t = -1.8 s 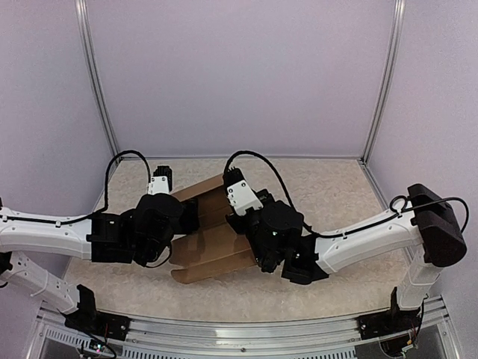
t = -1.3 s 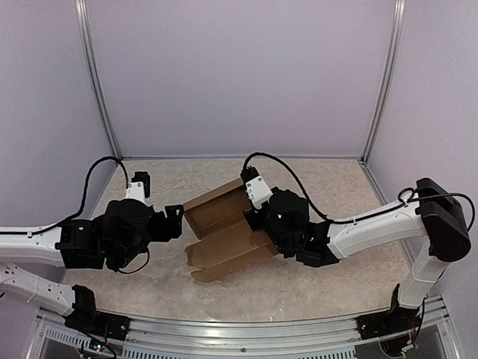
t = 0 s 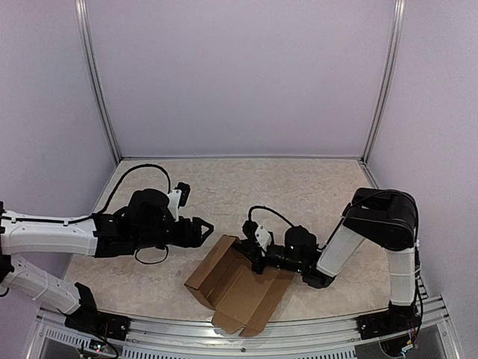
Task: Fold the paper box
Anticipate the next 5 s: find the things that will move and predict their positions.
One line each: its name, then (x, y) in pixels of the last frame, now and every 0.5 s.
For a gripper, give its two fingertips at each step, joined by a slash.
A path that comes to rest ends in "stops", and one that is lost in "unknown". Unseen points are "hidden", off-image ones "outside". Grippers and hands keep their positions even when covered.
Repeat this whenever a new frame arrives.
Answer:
robot's left gripper: (193, 225)/(212, 228) (212, 240)/(227, 242) (223, 237)/(234, 239) (230, 239)/(240, 240) (233, 240)/(242, 241) (234, 240)/(242, 241) (233, 240)/(243, 242) (232, 240)/(243, 240) (234, 239)/(243, 239) (234, 239)/(245, 239) (236, 240)/(248, 238)
robot's right gripper: (234, 245)/(234, 244) (234, 245)/(235, 245) (236, 246)/(236, 245) (240, 257)/(243, 251) (239, 256)/(242, 250) (236, 250)/(239, 246) (238, 248)/(238, 247) (238, 248)/(240, 245) (243, 251)/(244, 249) stops

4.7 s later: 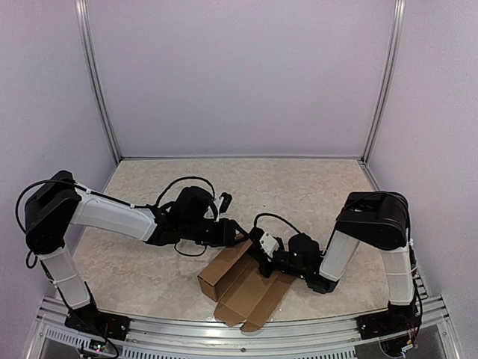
robot's left gripper: (236, 239)/(247, 237) (234, 243)/(247, 241) (212, 241)/(225, 237) (218, 239)/(220, 238) (234, 243)/(236, 242) (237, 243)/(238, 242) (239, 239)/(240, 239) (241, 234)/(242, 233) (241, 233)/(241, 233) (230, 243)/(232, 242) (232, 246)/(233, 245)
robot's right gripper: (244, 249)/(245, 248) (243, 250)/(244, 250) (241, 253)/(242, 252) (241, 252)/(242, 251) (242, 251)/(243, 250) (244, 250)/(245, 249) (246, 246)/(247, 245) (248, 240)/(248, 239) (247, 239)/(248, 238) (245, 242)/(245, 241) (245, 244)/(245, 243)

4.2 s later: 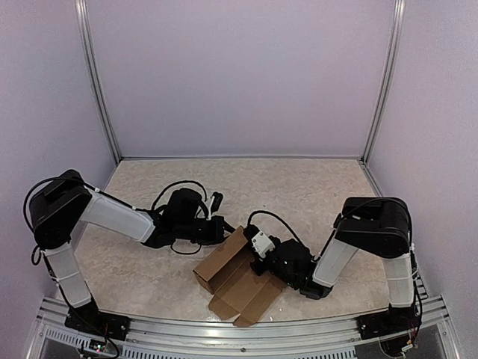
brown cardboard box: (240, 276) (241, 277) (243, 278) (244, 279) (239, 278) (236, 282) (235, 287) (236, 289) stops
robot's left gripper: (237, 235)/(238, 235) (230, 244)/(232, 243) (234, 246)/(236, 245) (233, 246)/(237, 245) (210, 243)/(218, 241) (189, 230)/(201, 228) (178, 226)/(190, 224) (169, 221)/(182, 220) (163, 217)/(176, 217) stops
robot's right gripper: (245, 240)/(246, 240) (244, 242)/(245, 242) (246, 244)/(246, 244) (246, 245)/(247, 244) (241, 239)/(242, 239) (236, 244)/(238, 240) (234, 252)/(244, 234) (256, 253)/(269, 227) (283, 259)/(305, 240) (286, 285)/(302, 283) (284, 296)/(296, 298)

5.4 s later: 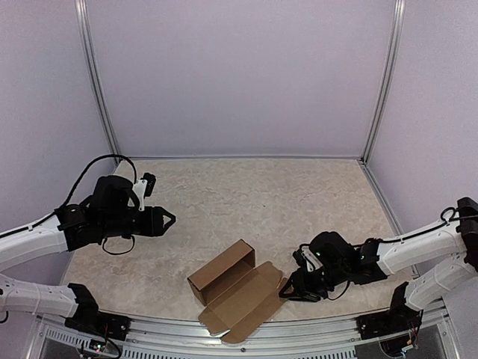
brown cardboard box: (237, 290) (236, 290) (235, 287) (233, 281) (239, 270) (255, 256) (272, 237) (285, 228) (288, 231) (276, 235) (263, 234)
robot's left gripper: (161, 218)/(174, 218) (162, 220)/(175, 221) (164, 217)/(177, 218) (164, 213)/(177, 214) (163, 208)/(177, 209) (162, 208)/(176, 209) (162, 208)/(176, 209) (161, 205)/(175, 207) (159, 204)/(173, 205) (156, 207)/(171, 208) (159, 210)/(173, 212)
robot's right gripper: (280, 294)/(290, 297) (283, 293)/(285, 294) (280, 286)/(280, 286) (279, 269)/(279, 269) (285, 255)/(285, 255) (298, 239)/(298, 239) (316, 218)/(316, 217) (333, 198)/(333, 198) (317, 204)/(317, 203) (280, 207)/(280, 206) (250, 207)/(250, 201)

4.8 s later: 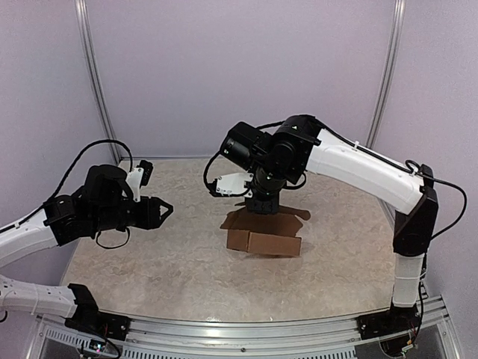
brown cardboard box: (265, 230) (257, 243) (250, 255) (245, 263) (245, 263) (245, 263) (245, 261) (245, 261) stops
robot's left gripper: (158, 207)/(172, 209) (160, 210)/(174, 212) (161, 212)/(176, 214) (157, 220)/(174, 222) (164, 234)/(182, 240) (169, 247)/(187, 254) (176, 253)/(194, 261) (179, 251)/(197, 260) (178, 254)/(195, 263) (178, 252)/(196, 262) (174, 248)/(193, 257)
robot's right gripper: (255, 206)/(255, 203) (254, 211)/(254, 202) (286, 209)/(292, 190) (307, 216)/(324, 193) (306, 247)/(321, 227) (293, 254)/(309, 236) (286, 248)/(297, 234) (286, 250)/(294, 240) (287, 254)/(293, 242) (283, 245)/(288, 235) (284, 242)/(285, 241)

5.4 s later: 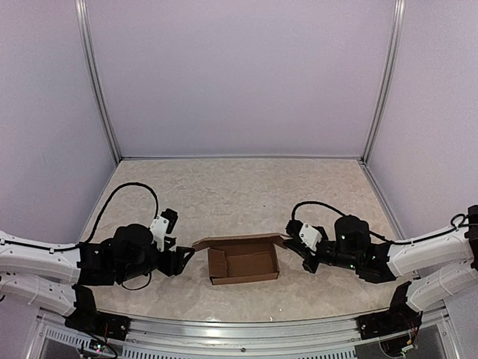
brown cardboard box: (243, 258) (242, 258) (241, 259) (239, 258) (237, 250) (238, 247) (240, 246) (241, 248) (248, 253) (254, 257) (255, 256)
robot's left gripper: (176, 241)/(194, 251) (186, 237)/(202, 248) (190, 239)/(201, 248) (195, 243)/(198, 246) (198, 241)/(198, 241) (202, 239)/(202, 240) (206, 240)/(207, 240) (210, 242)/(211, 242) (212, 248)/(213, 248) (223, 254)/(223, 254) (221, 253)/(221, 253)
robot's right gripper: (285, 243)/(285, 243) (286, 242)/(286, 242) (285, 243)/(285, 243) (281, 243)/(282, 242) (278, 239)/(278, 238) (270, 239)/(270, 239) (268, 235)/(269, 235) (269, 240)/(269, 240) (271, 246)/(271, 246) (276, 251)/(285, 246) (291, 249)/(303, 242)

